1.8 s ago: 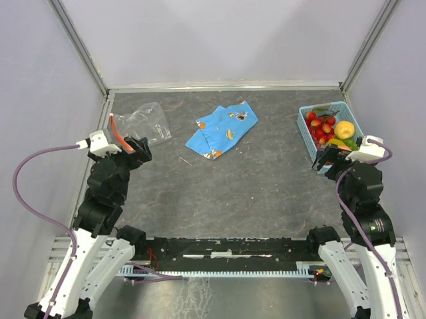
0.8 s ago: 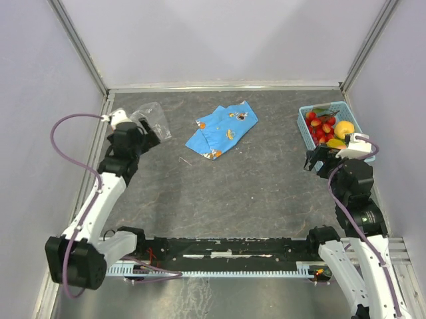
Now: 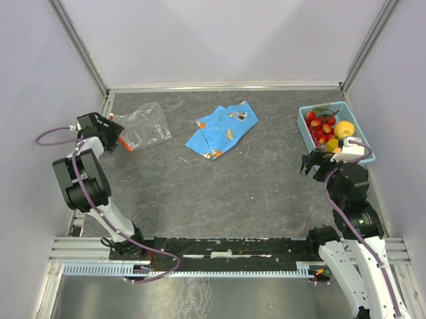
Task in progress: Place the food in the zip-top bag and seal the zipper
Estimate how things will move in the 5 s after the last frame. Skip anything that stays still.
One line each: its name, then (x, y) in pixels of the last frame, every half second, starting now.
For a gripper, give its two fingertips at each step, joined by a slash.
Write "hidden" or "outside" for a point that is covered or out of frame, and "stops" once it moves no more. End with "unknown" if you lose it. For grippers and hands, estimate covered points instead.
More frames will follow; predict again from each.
clear zip-top bag with orange zipper: (142, 126) (142, 126) (155, 131) (177, 140) (203, 151) (222, 161) (227, 163) (230, 164) (233, 166) (236, 166) (241, 167)
robot's left gripper: (117, 143)/(124, 129) (121, 132)/(121, 132) (136, 122)/(136, 122) (160, 126)/(160, 126) (194, 144)/(194, 144) (217, 159)/(217, 159) (224, 160)/(224, 160) (228, 163)/(228, 163) (231, 166)/(232, 166) (229, 160)/(242, 167) (228, 162)/(241, 168)
robot's right gripper: (304, 155)/(329, 158) (299, 155)/(324, 158) (283, 154)/(305, 152) (264, 153)/(282, 151) (246, 145)/(261, 148) (243, 138)/(255, 146) (240, 142)/(248, 149) (239, 142)/(245, 148) (238, 148)/(242, 152) (242, 155)/(242, 155) (244, 156)/(244, 156)

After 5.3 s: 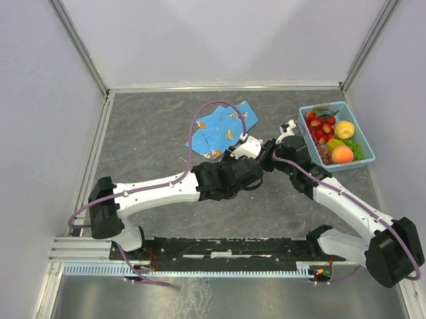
clear zip-top bag with orange zipper: (244, 167) (240, 166) (241, 166) (237, 167) (217, 167) (209, 167) (204, 166) (197, 167) stops
robot's left gripper: (226, 162)/(232, 165) (221, 159)/(224, 160) (227, 162)/(234, 166) (225, 162)/(225, 162) (199, 156)/(199, 156) (203, 159)/(203, 159) (194, 151)/(194, 151) (178, 156)/(178, 156) (191, 164)/(191, 164) (198, 161)/(198, 161) (199, 160)/(199, 160)
robot's right gripper: (245, 157)/(245, 157) (249, 162)/(249, 162) (247, 162)/(247, 162) (246, 162)/(246, 162) (234, 154)/(234, 155) (215, 154)/(224, 157) (206, 158)/(211, 159) (210, 162)/(211, 162) (211, 166)/(218, 165) (219, 153)/(234, 152) (275, 138)/(297, 140)

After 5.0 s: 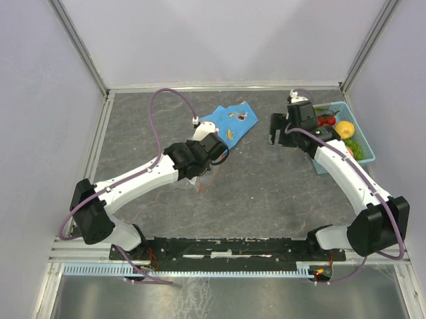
orange peach: (342, 154) (342, 154) (342, 154) (340, 155) (337, 154) (333, 149) (315, 145) (266, 146) (239, 149) (231, 160) (225, 166)
robot's left gripper: (199, 160)/(199, 160) (199, 159)/(199, 159) (200, 159)/(200, 159) (200, 160)/(200, 160) (200, 160)/(200, 160) (200, 160)/(200, 160) (200, 161)/(200, 161) (203, 162)/(203, 162) (207, 162)/(207, 162) (210, 159)/(210, 159) (216, 160)/(216, 160)
robot's right gripper: (270, 139)/(291, 140) (326, 137)/(348, 147) (334, 142)/(355, 152) (332, 150)/(352, 159) (328, 152)/(347, 160) (332, 144)/(350, 153) (307, 134)/(324, 143) (254, 136)/(267, 143) (220, 139)/(230, 144) (217, 152)/(228, 157) (213, 160)/(226, 165)

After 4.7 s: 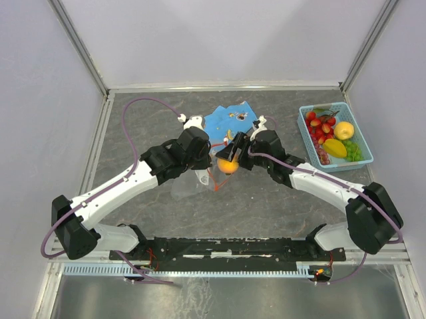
clear zip-top bag with orange zipper: (199, 173) (199, 173) (200, 173) (201, 173) (202, 171) (212, 159) (212, 162) (203, 162) (198, 161) stops
orange peach: (228, 163) (222, 167) hidden hidden hidden (222, 152) (211, 163) (203, 164) (197, 163) stops
robot's left gripper: (211, 159)/(211, 159) (217, 159)/(217, 159) (217, 160)/(217, 160) (213, 160)/(213, 160) (211, 159)/(211, 159) (203, 161)/(203, 161) (198, 161)/(198, 161) (191, 156)/(191, 156) stops
robot's right gripper: (217, 155)/(230, 161) (210, 159)/(224, 163) (212, 161)/(229, 165) (217, 149)/(236, 149) (223, 155)/(235, 153) (228, 140)/(228, 140) (225, 146)/(231, 144) (257, 127)/(275, 125) (311, 123)/(331, 129) (336, 125)/(355, 135) (336, 126)/(353, 137)

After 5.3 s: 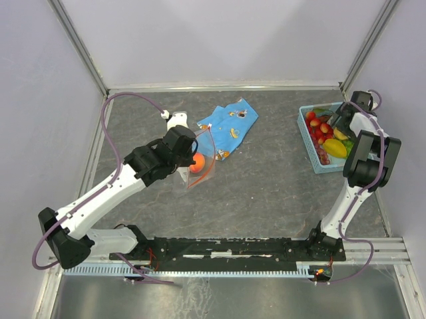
clear zip-top bag with orange zipper: (197, 160) (197, 160) (197, 159) (199, 158) (200, 158) (200, 160) (193, 168) (194, 167) (191, 166) (192, 167) (196, 167)
orange peach: (195, 162) (195, 162) (195, 162) (198, 160) (202, 160) (203, 161) (190, 163) stops
yellow apple: (342, 131) (342, 128) (332, 123) (290, 119) (247, 126) (209, 140) (214, 152) (221, 159) (221, 157) (214, 161) (212, 166)
robot's left gripper: (190, 154)/(190, 154) (190, 154)/(190, 154) (189, 154)/(189, 154) (191, 151)/(191, 151) (194, 150)/(194, 150) (195, 150)/(195, 150) (196, 150)/(196, 150) (197, 152)/(197, 152) (198, 152)/(198, 152) (202, 152)/(202, 152) (203, 152)/(203, 152)
robot's right gripper: (334, 127)/(351, 139) (334, 126)/(350, 135) (326, 122)/(343, 131) (281, 120)/(300, 123) (229, 134)/(244, 130) (205, 150)/(218, 140) (210, 162)/(224, 154) (217, 170)/(231, 161) (217, 164)/(231, 154) (208, 169)/(222, 161) (203, 167)/(219, 160)

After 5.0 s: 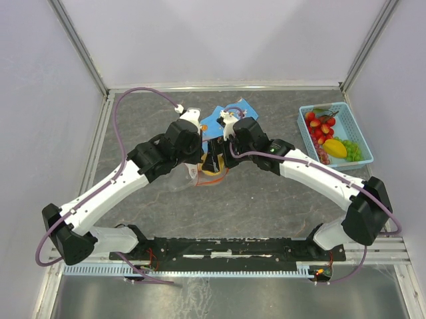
clear zip-top bag with orange zipper: (196, 167) (199, 164) (200, 162) (199, 162) (199, 161) (199, 163) (199, 163) (199, 163) (199, 163) (202, 165) (207, 166)
orange peach: (188, 161) (198, 160) (198, 160) (198, 160) (198, 160) (201, 161) (201, 161) (201, 161) (201, 161) (205, 163) (211, 165)
yellow apple: (212, 165) (189, 177) (188, 177) (188, 177) (188, 177) (188, 177) (188, 177) (188, 177) (188, 177) (192, 179) (199, 181)
yellow starfruit: (335, 148) (335, 148) (335, 148) (335, 148) (335, 148) (335, 148) (332, 148) (333, 148) (336, 140) (312, 133) (274, 129)
robot's left gripper: (203, 152)/(203, 152) (202, 155)/(202, 155) (200, 156)/(200, 156) (197, 156)/(197, 156) (195, 155)/(195, 155) (194, 156)/(194, 156) (194, 156)/(194, 156) (194, 157)/(194, 157) (194, 156)/(194, 156) (196, 152)/(196, 152) (202, 154)/(202, 154)
robot's right gripper: (203, 167)/(219, 160) (214, 163)/(232, 154) (248, 146)/(268, 142) (300, 131)/(324, 131) (325, 140)/(348, 138) (325, 150)/(341, 149) (319, 150)/(336, 150) (322, 146)/(336, 147) (332, 130)/(346, 133) (304, 124)/(318, 128) (261, 119)/(272, 120)

